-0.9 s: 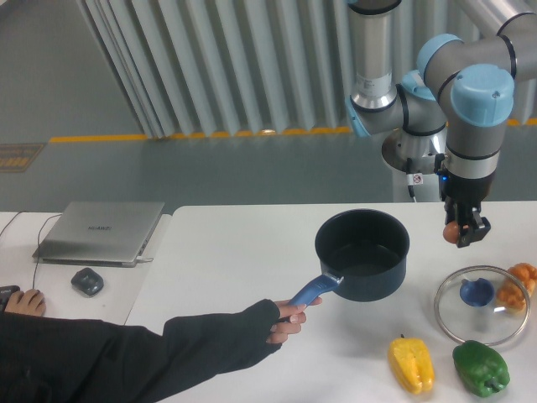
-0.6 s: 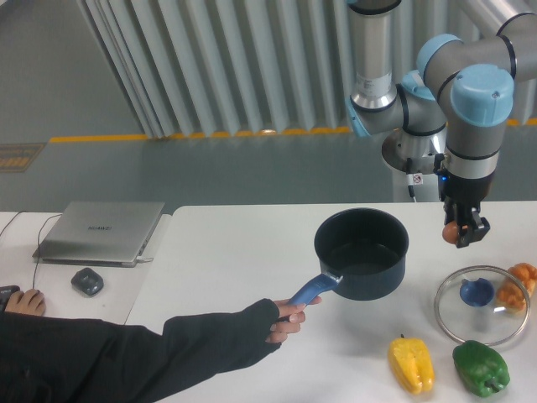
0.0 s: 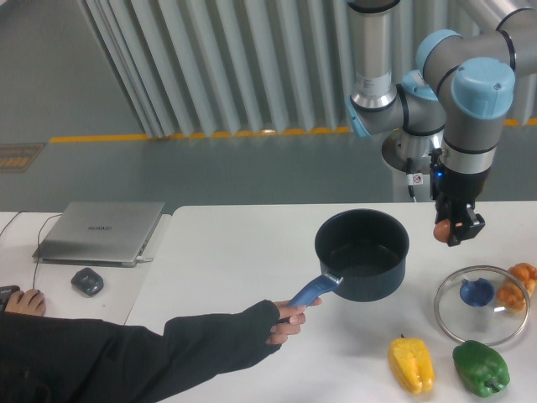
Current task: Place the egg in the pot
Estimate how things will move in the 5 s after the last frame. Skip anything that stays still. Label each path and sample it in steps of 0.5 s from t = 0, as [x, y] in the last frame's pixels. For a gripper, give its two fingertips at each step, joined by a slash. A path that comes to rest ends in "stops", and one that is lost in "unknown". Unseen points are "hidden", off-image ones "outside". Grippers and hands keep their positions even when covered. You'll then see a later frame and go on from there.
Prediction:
brown egg: [443, 231] [425, 231] [388, 231] [368, 237] [356, 240] [353, 243] [352, 244] [352, 245] [351, 248] [351, 252] [359, 264]
gripper: [269, 202]/[261, 185] [254, 203]/[245, 188] [214, 207]/[205, 192] [180, 216]/[171, 201] [176, 217]/[168, 202] [174, 217]/[166, 202] [173, 218]/[165, 203] [174, 218]/[166, 203] [174, 218]/[166, 203] [175, 221]/[163, 197] [177, 223]/[162, 195]

